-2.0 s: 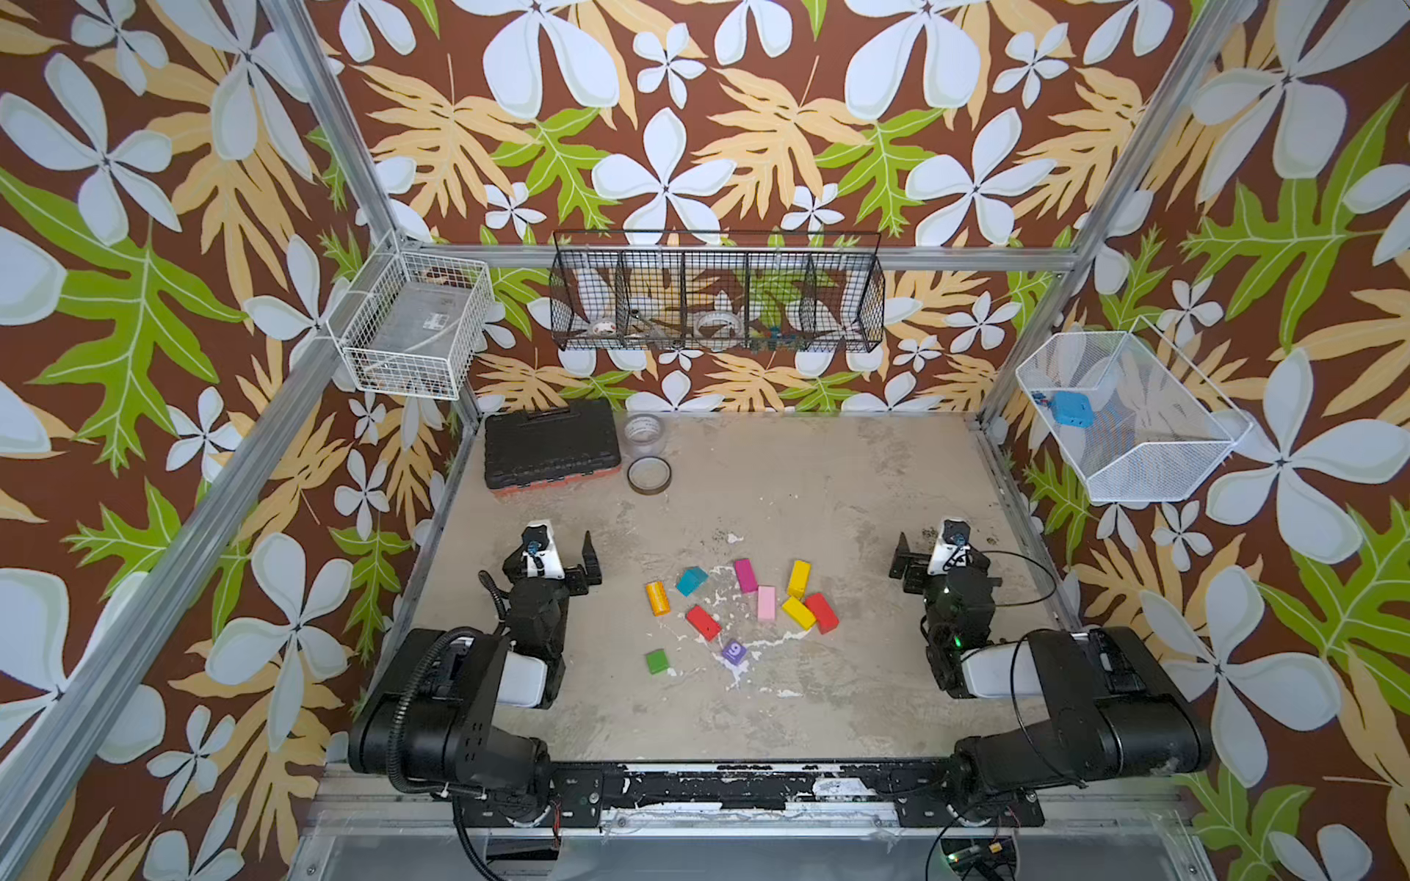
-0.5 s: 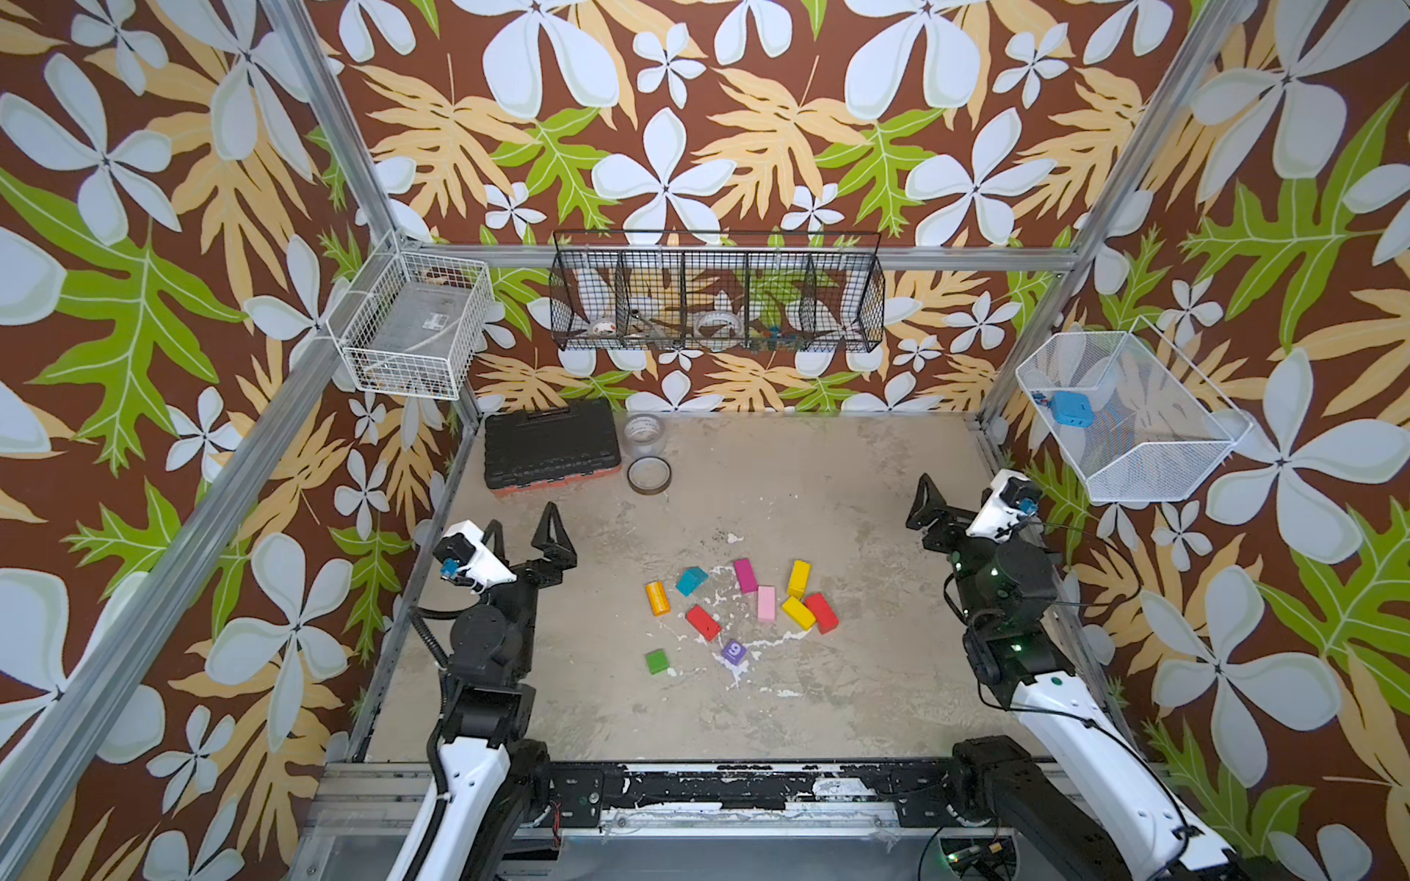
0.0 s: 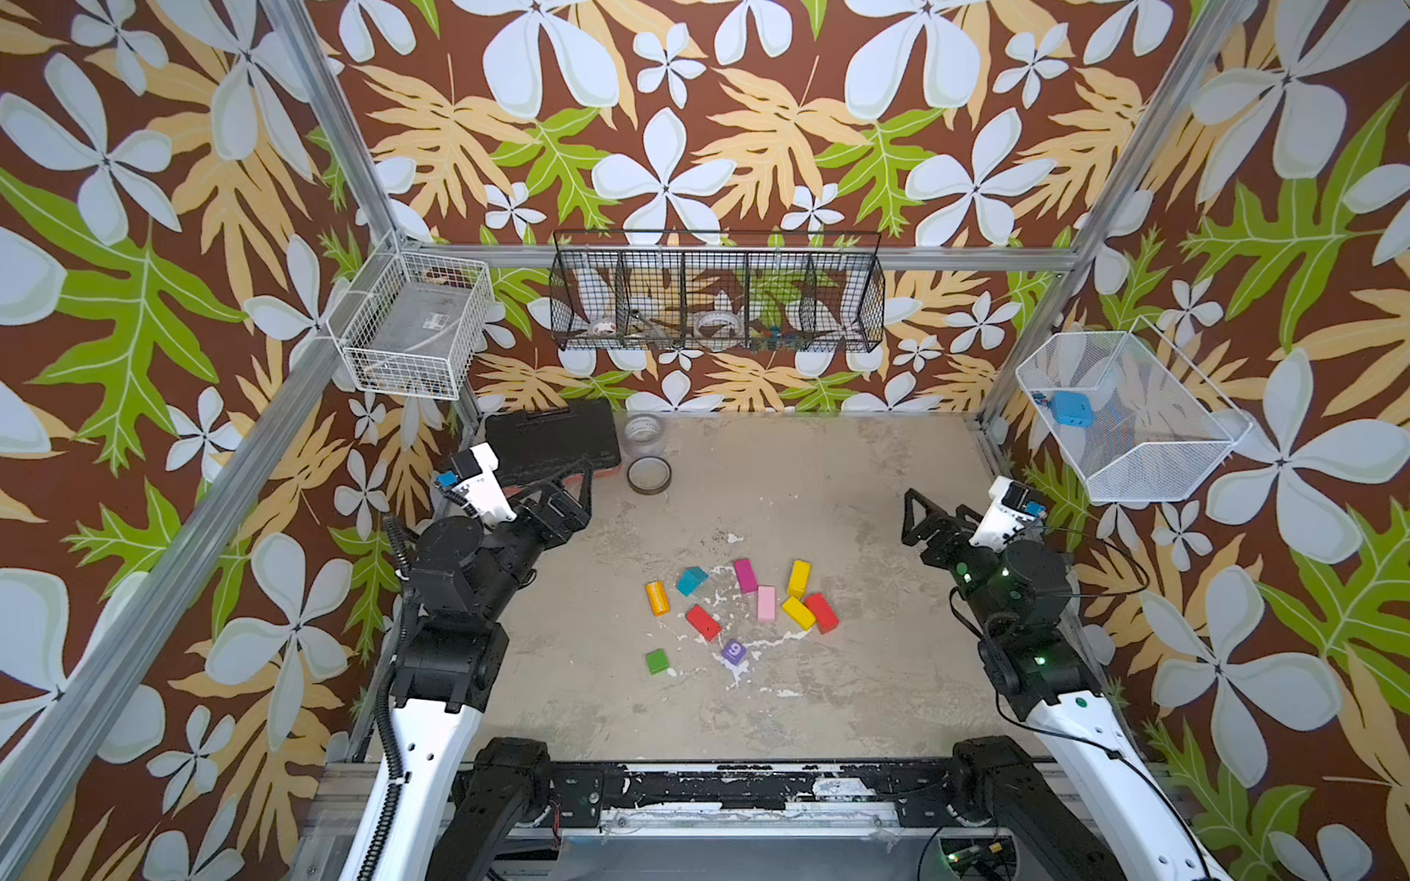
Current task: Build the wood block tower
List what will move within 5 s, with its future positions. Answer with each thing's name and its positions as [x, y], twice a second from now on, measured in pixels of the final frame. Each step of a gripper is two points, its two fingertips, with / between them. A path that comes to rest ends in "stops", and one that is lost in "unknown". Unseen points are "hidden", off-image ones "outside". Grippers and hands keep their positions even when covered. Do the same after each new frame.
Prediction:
robot's left gripper: [550, 484]/[588, 464] [575, 543]/[603, 524] [566, 541]/[596, 525] stops
robot's right gripper: [908, 492]/[956, 507] [854, 517]/[895, 536] [817, 567]/[855, 576] [820, 581]/[858, 587] [799, 596]/[834, 596] [805, 601]/[840, 601] [816, 600]/[850, 601] [804, 592]/[842, 591] [781, 607]/[817, 601] stops

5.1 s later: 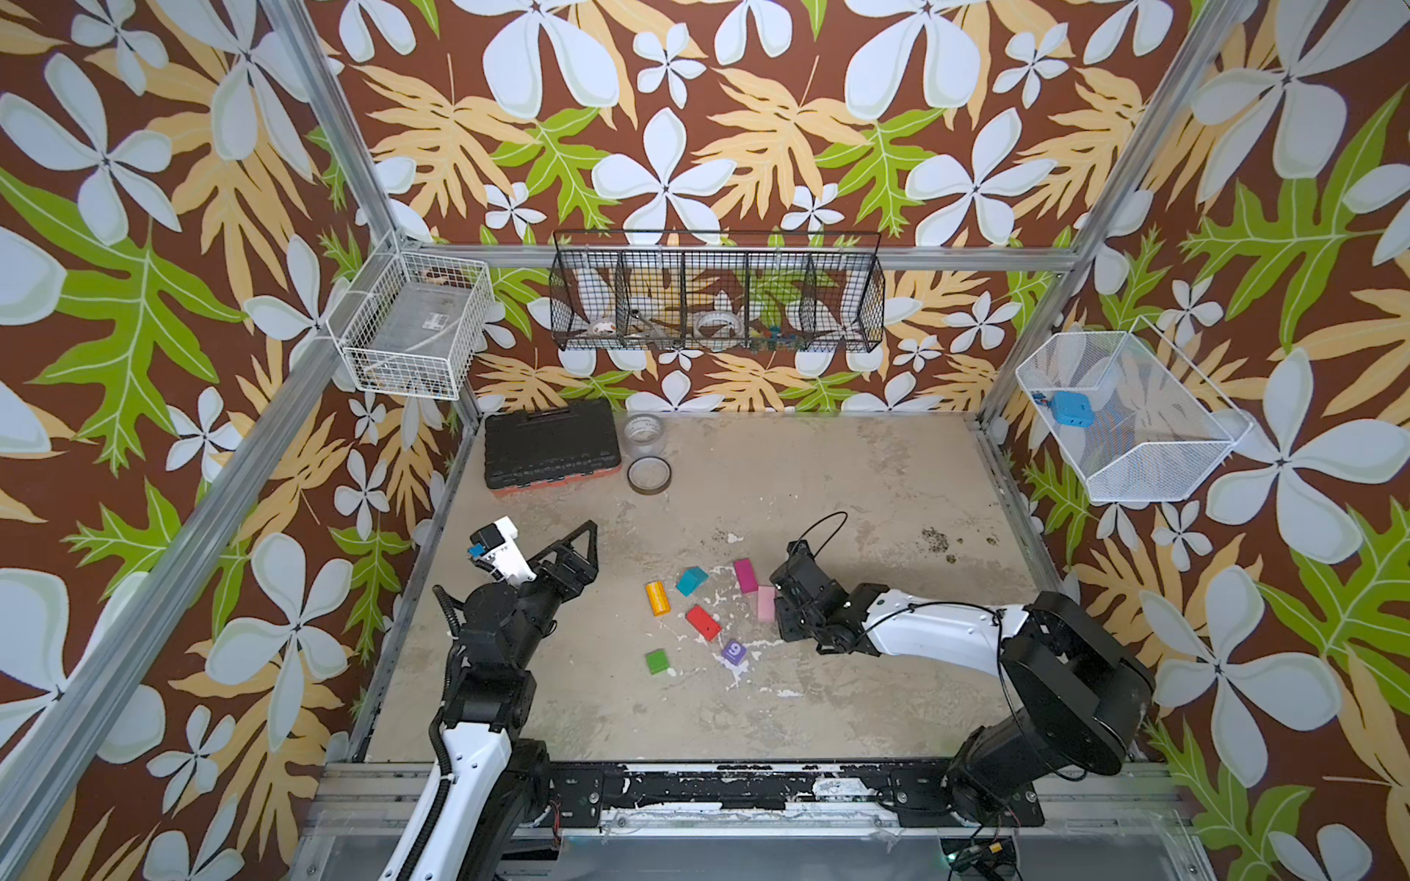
robot's left gripper: [562, 542]/[591, 524] [562, 542]/[591, 524] [568, 536]/[597, 513] [580, 561]/[626, 549] [618, 588]/[666, 586] stops
robot's right gripper: [781, 612]/[811, 607] [782, 612]/[805, 608] [788, 610]/[802, 607] [780, 561]/[794, 560] [741, 468]/[754, 467] [760, 477]/[772, 476] [774, 521]/[786, 519] [782, 516]/[794, 515] [785, 519]/[808, 518] [803, 512]/[849, 515] [816, 516]/[868, 530]

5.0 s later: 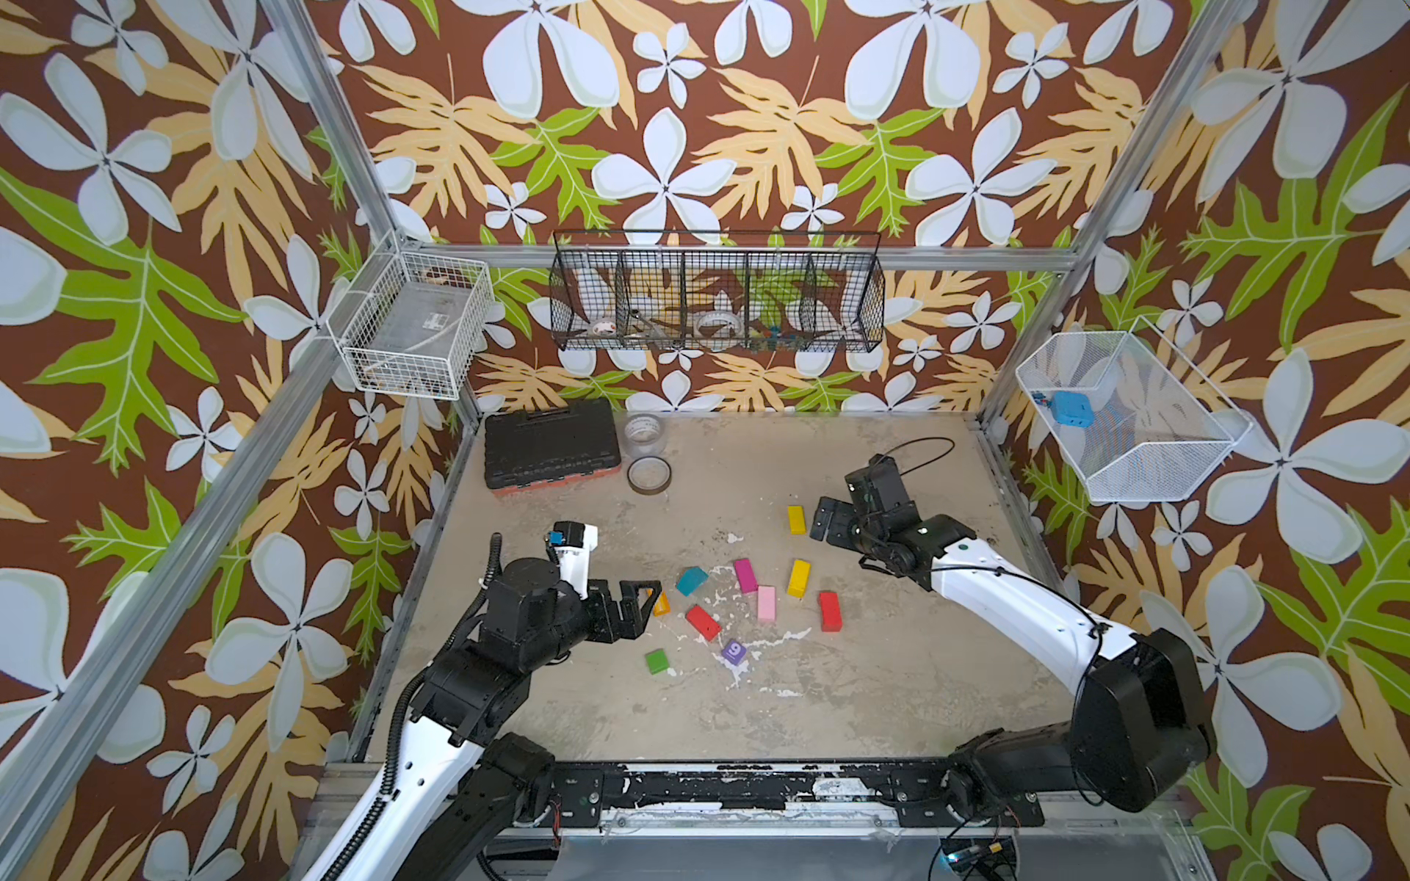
robot's right gripper: [816, 516]/[868, 530] [769, 566]/[808, 571] [754, 597]/[785, 599] [752, 600]/[776, 600] [761, 600]/[774, 600] [758, 565]/[771, 564] [733, 511]/[746, 510] [747, 538]/[759, 535] [744, 533]/[755, 531] [746, 520]/[757, 518] [751, 523]/[762, 522]

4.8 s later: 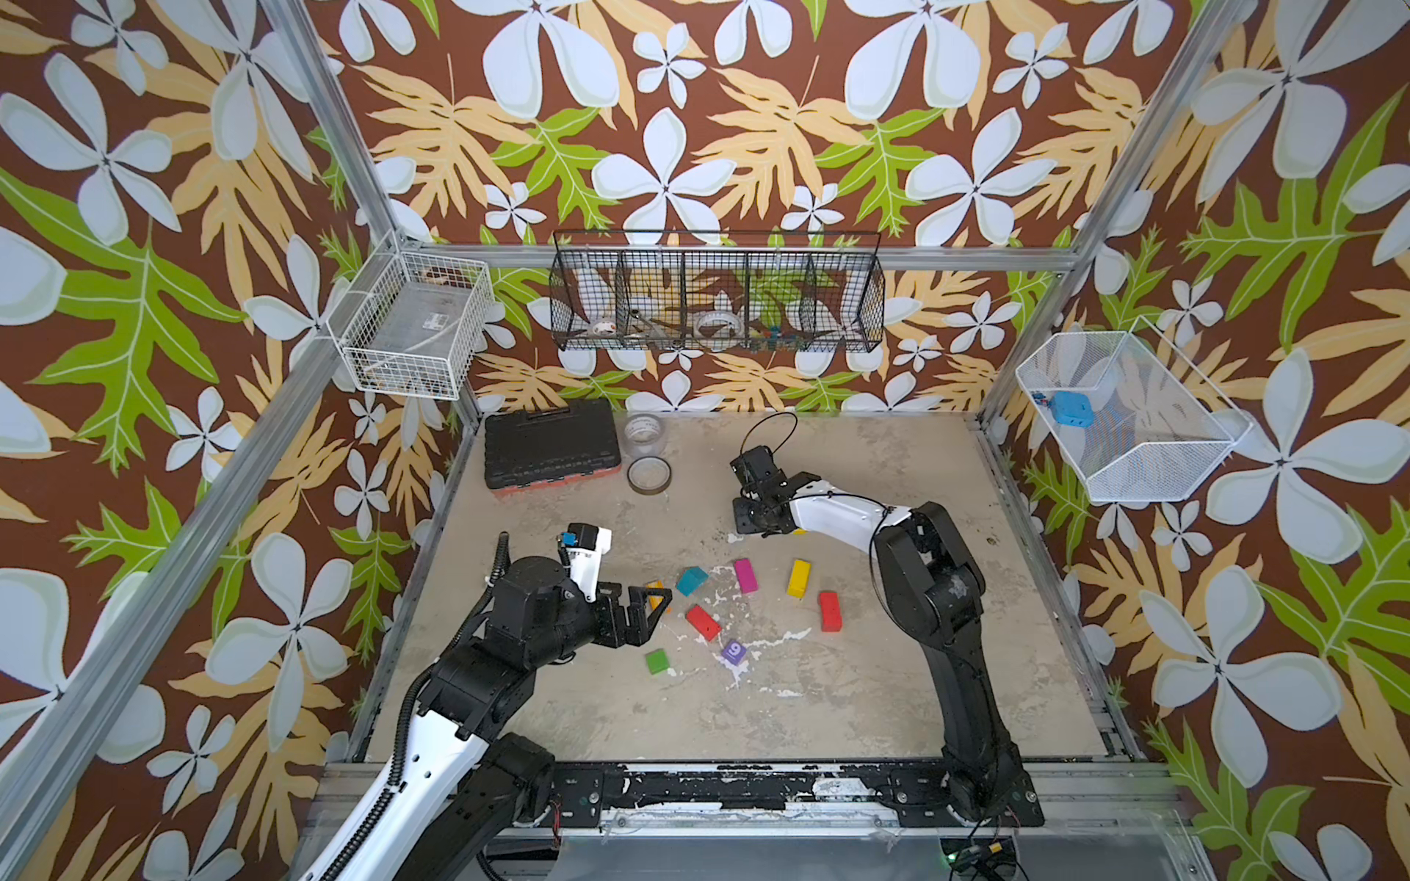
robot's right gripper: [748, 521]/[759, 519] [758, 523]/[769, 521] [763, 522]/[774, 520] [764, 526]/[788, 523] [771, 535]/[821, 528] [777, 536]/[825, 534] [773, 529]/[820, 526] [771, 531]/[819, 528] [749, 531]/[797, 522] [763, 528]/[810, 521] [772, 528]/[819, 522]

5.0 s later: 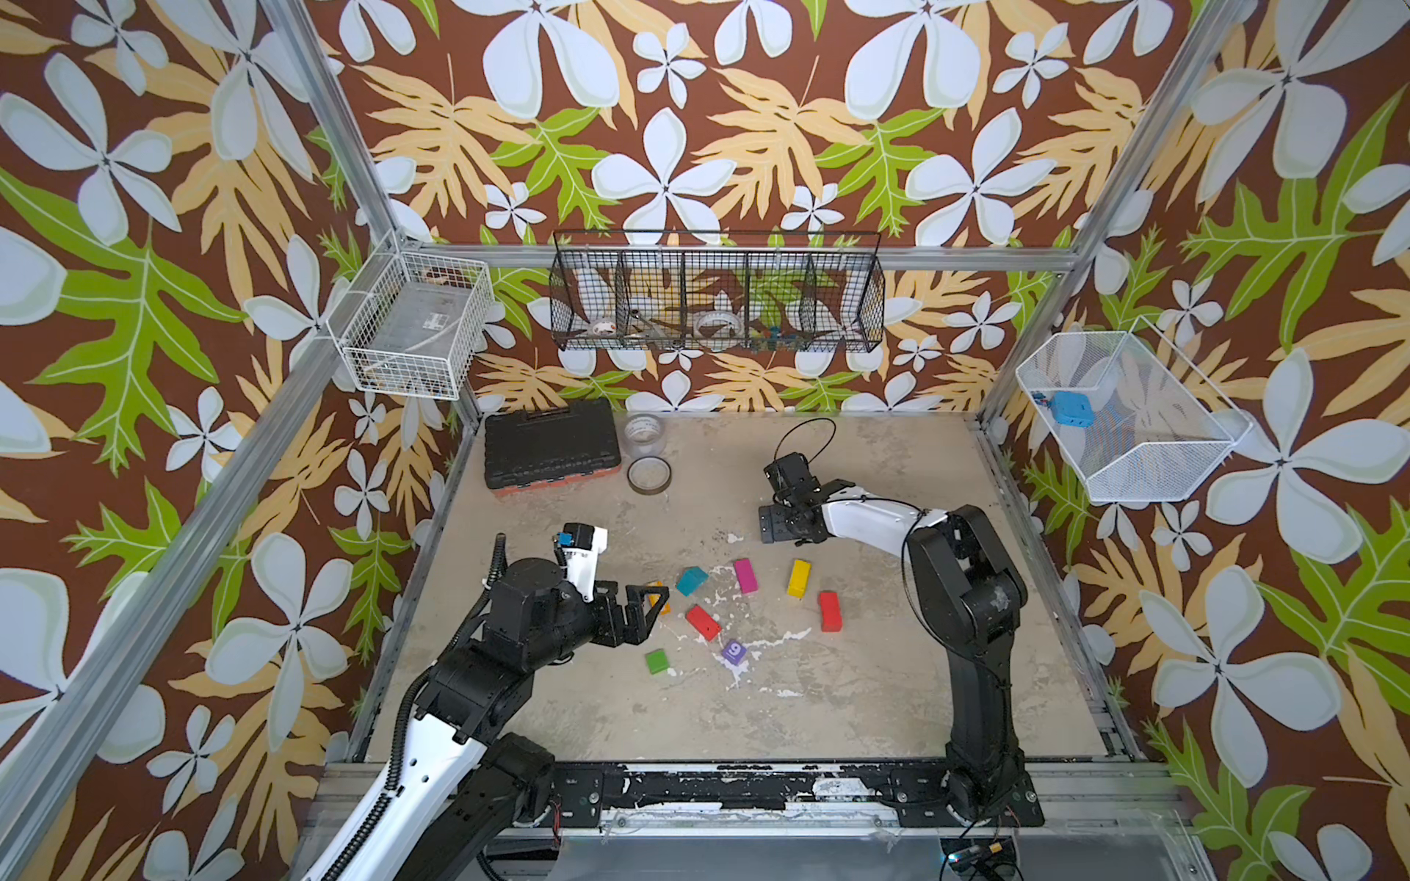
robot's right gripper: [772, 528]/[819, 522] [761, 523]/[806, 519] [761, 522]/[803, 519] [764, 519]/[802, 518] [767, 518]/[801, 517] [771, 513]/[807, 512] [777, 510]/[804, 510] [778, 512]/[816, 513] [794, 536]/[834, 538] [802, 549]/[841, 551] [801, 546]/[838, 549]

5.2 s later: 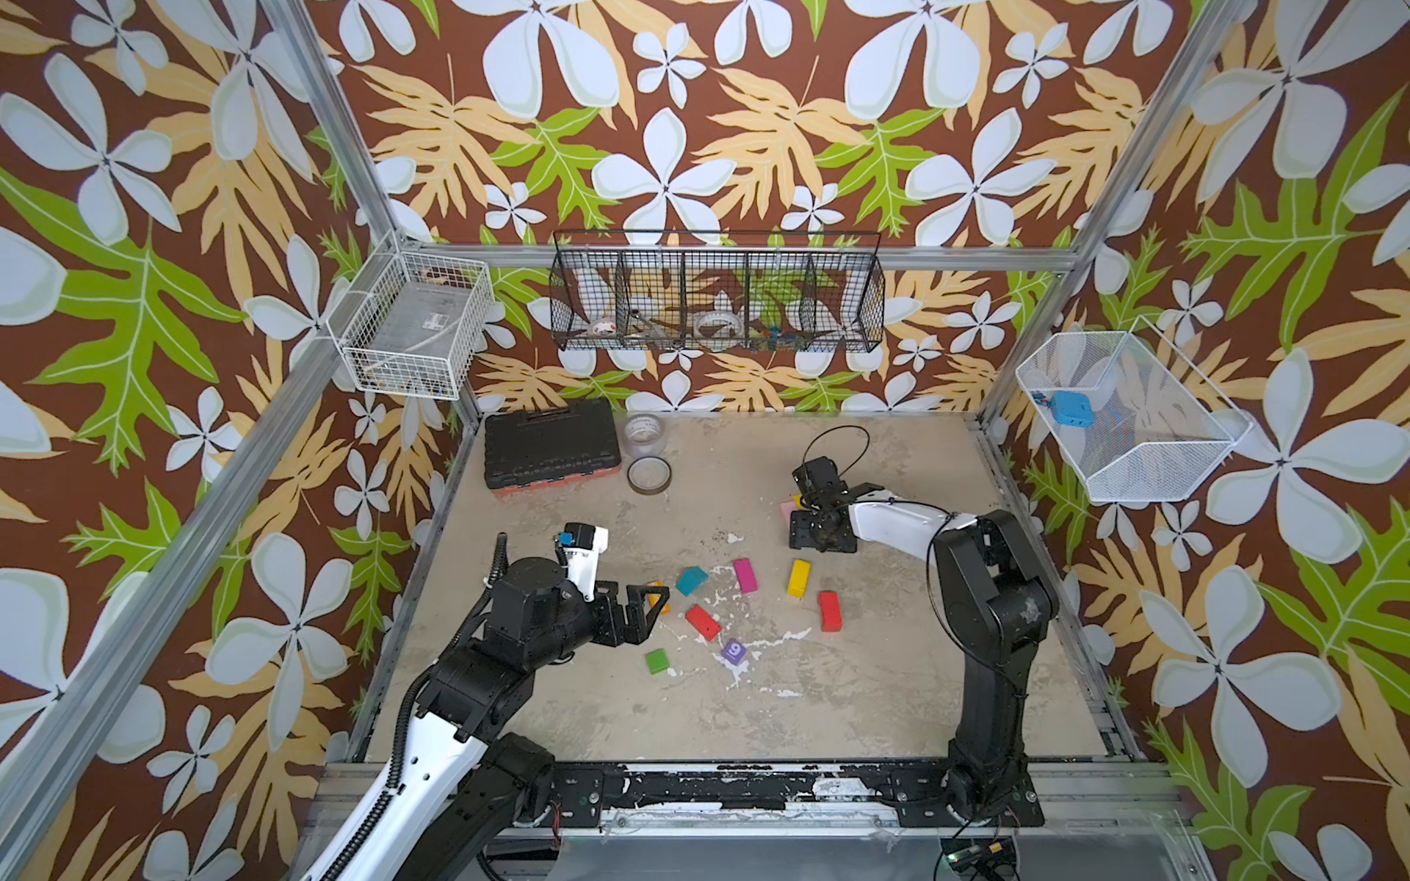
robot's right gripper: [798, 538]/[835, 541] [795, 527]/[830, 530] [788, 529]/[830, 531] [781, 523]/[822, 523] [775, 516]/[812, 516] [777, 514]/[811, 516] [778, 513]/[810, 515] [772, 534]/[814, 533] [780, 542]/[821, 542] [786, 531]/[825, 533] [789, 526]/[828, 529]

